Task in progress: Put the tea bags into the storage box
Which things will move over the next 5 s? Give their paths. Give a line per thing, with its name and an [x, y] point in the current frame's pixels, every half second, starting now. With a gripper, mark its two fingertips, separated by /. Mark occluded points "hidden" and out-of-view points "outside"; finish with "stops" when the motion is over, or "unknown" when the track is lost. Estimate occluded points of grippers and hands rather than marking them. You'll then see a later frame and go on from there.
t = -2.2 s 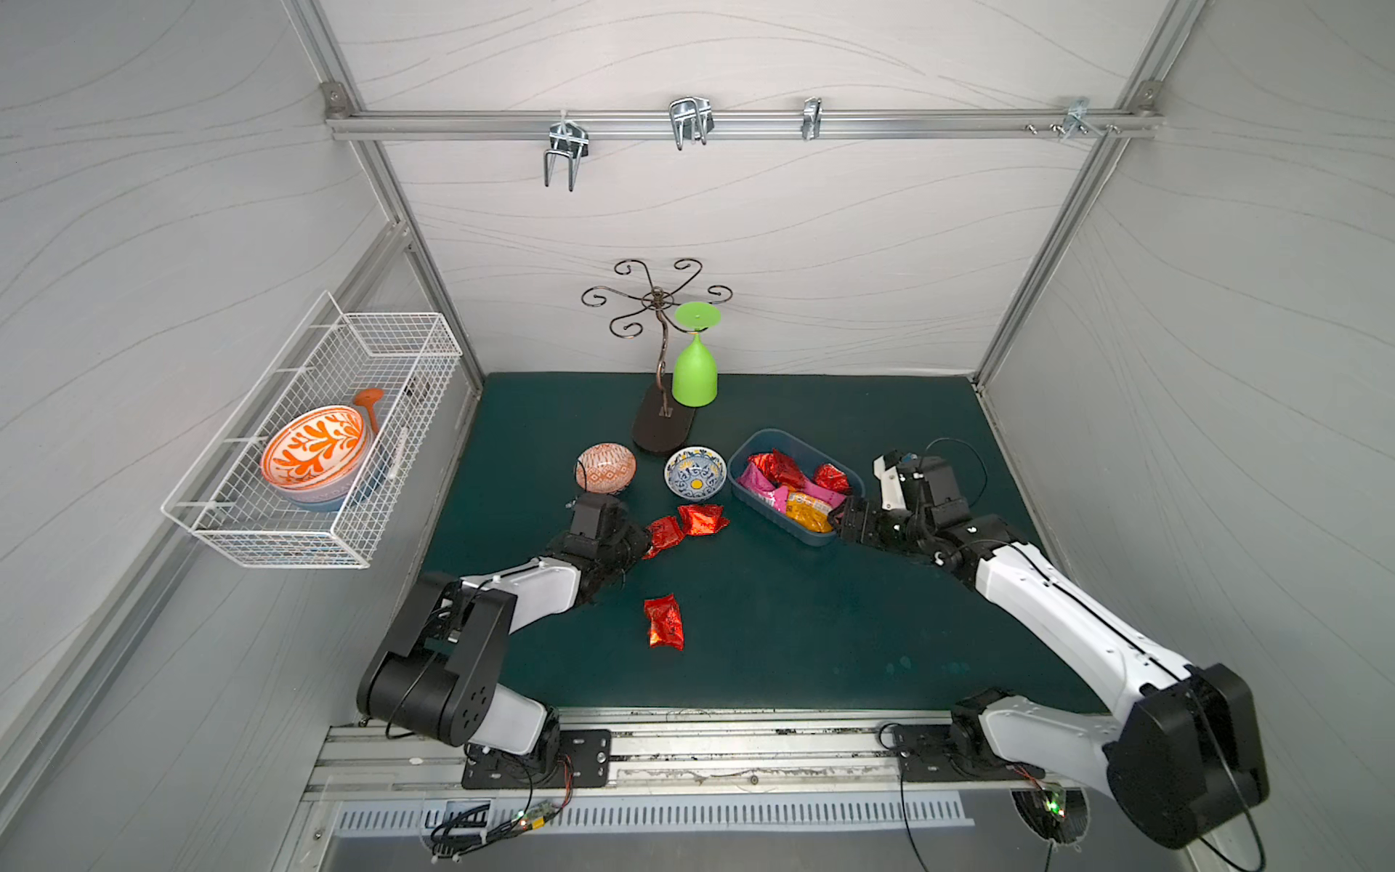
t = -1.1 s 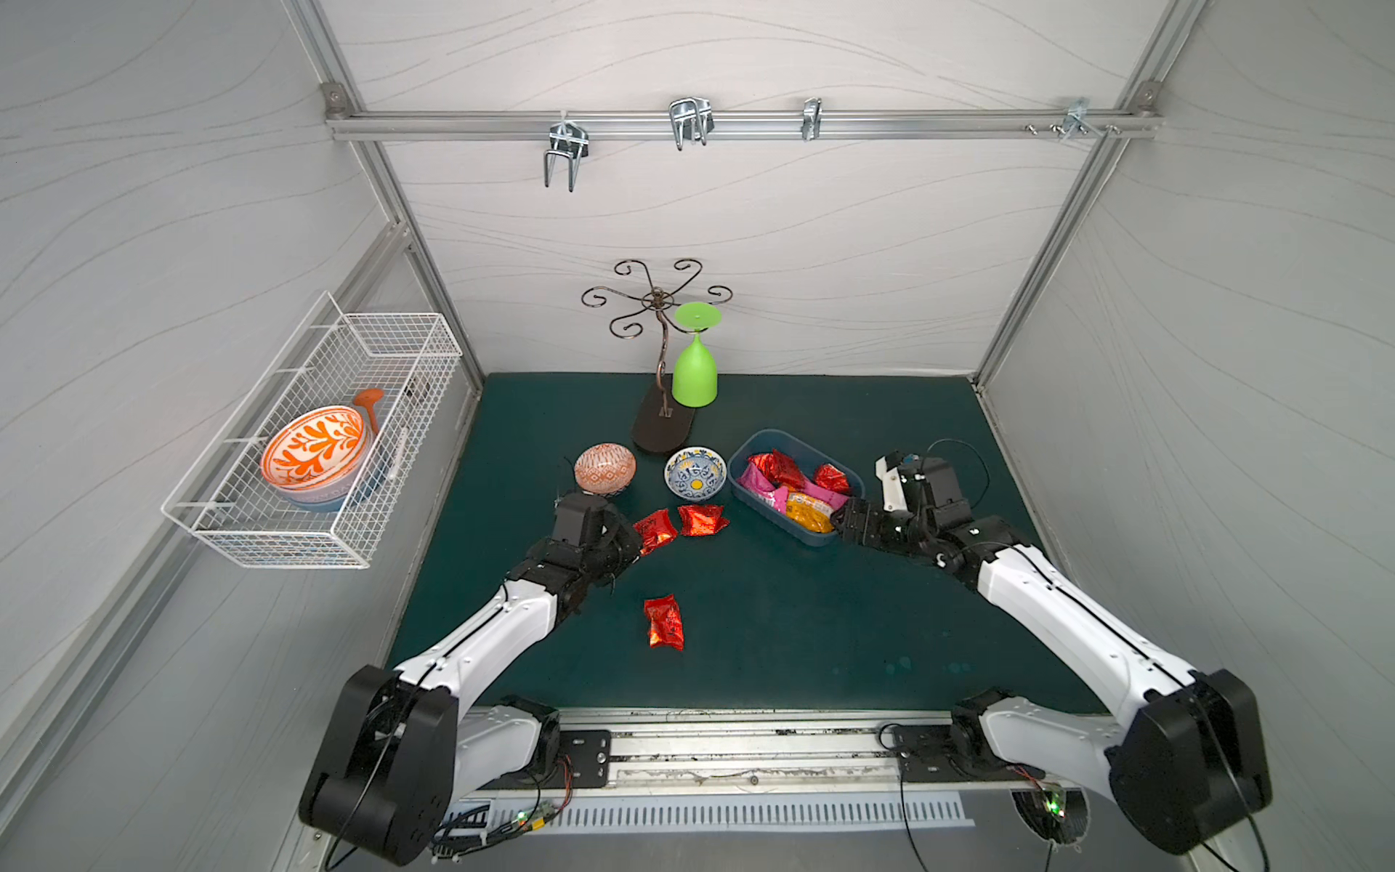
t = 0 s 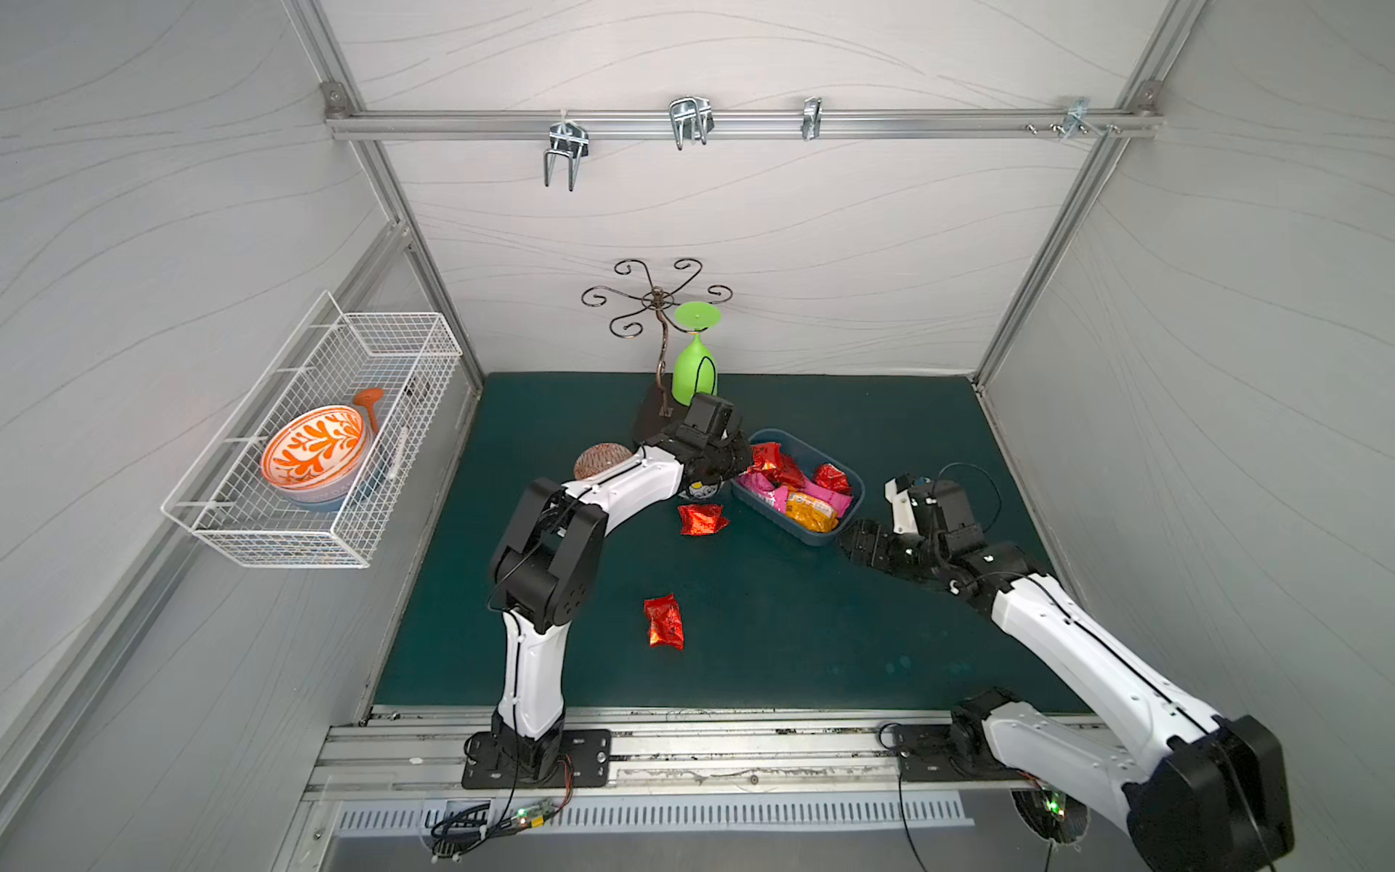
red foil tea bag: [702, 519] [702, 519] [702, 519] [702, 519] hidden hidden [702, 512] [699, 520] [694, 533] [690, 547] [687, 551]
left gripper: [752, 464]/[750, 456] [765, 473]/[763, 458] [730, 474]/[727, 457] [628, 521]/[617, 504] stops
right gripper: [841, 552]/[846, 532] [835, 556]/[839, 536] [766, 564]/[767, 542] [713, 558]/[704, 536] [671, 558]/[658, 525] [676, 555]/[663, 521] [692, 544]/[680, 512] [701, 545]/[688, 514] [702, 555]/[689, 524] [704, 565]/[691, 534] [699, 562]/[690, 538]

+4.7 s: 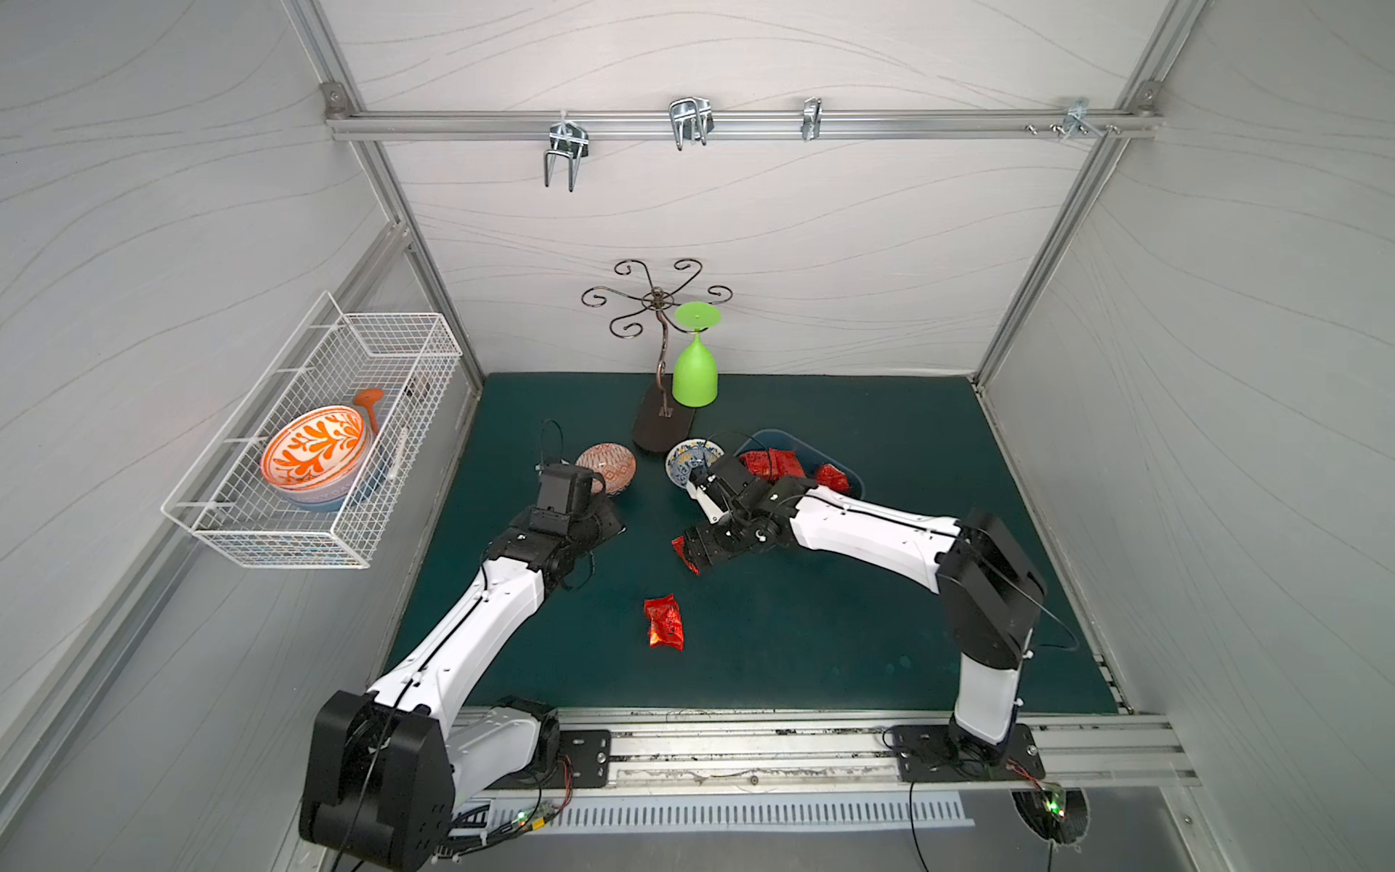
red foil tea bag: [687, 552] [687, 550] [689, 558] [726, 510] [800, 458] [794, 464] stops
red foil tea bag: [663, 621] [663, 621] [663, 621] [663, 621] [663, 621] [663, 621] [664, 621] [666, 623] [670, 622] [676, 618] [708, 533]
left gripper: [623, 530]/[610, 512] [623, 530]/[610, 512] [623, 530]/[610, 512] [626, 530]/[613, 512] [634, 541]/[621, 521] [637, 558]/[627, 538] [643, 595]/[646, 575] [647, 616]/[659, 598] [649, 617]/[660, 602] [654, 614]/[664, 602] [691, 527]/[696, 516]
right gripper: [697, 569]/[684, 536] [701, 558]/[694, 540] [708, 556]/[706, 545] [750, 512]/[748, 501] [826, 453]/[824, 443] [818, 466]/[818, 449] [807, 493]/[809, 472] [805, 512]/[807, 490] [809, 514]/[811, 493] [817, 513]/[820, 493] [846, 532]/[851, 510]

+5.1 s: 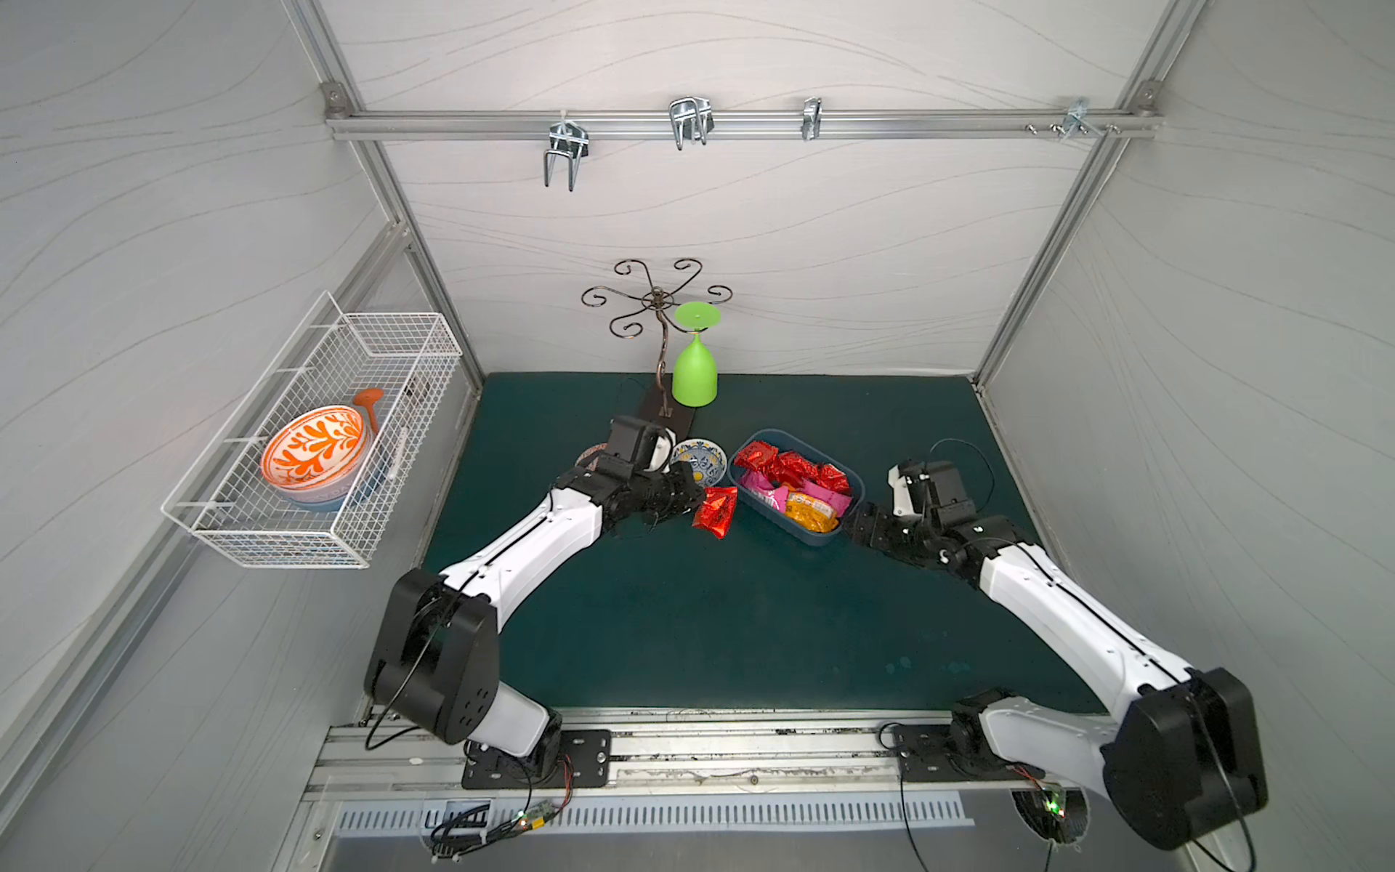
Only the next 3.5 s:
red foil tea bag: [715, 512] [752, 488] [787, 482] stops
left gripper: [700, 506]/[704, 495] [737, 480]/[743, 469] [780, 475]/[787, 464] [779, 479]/[792, 468] [754, 474]/[765, 453] [643, 546]/[654, 519] [596, 544]/[603, 517] [587, 535]/[594, 509]
right gripper: [852, 536]/[859, 514] [859, 543]/[868, 523] [865, 543]/[876, 523] [867, 536]/[878, 516] [882, 541]/[887, 514] [876, 536]/[879, 511] [883, 525]/[887, 501] [881, 520]/[886, 496]

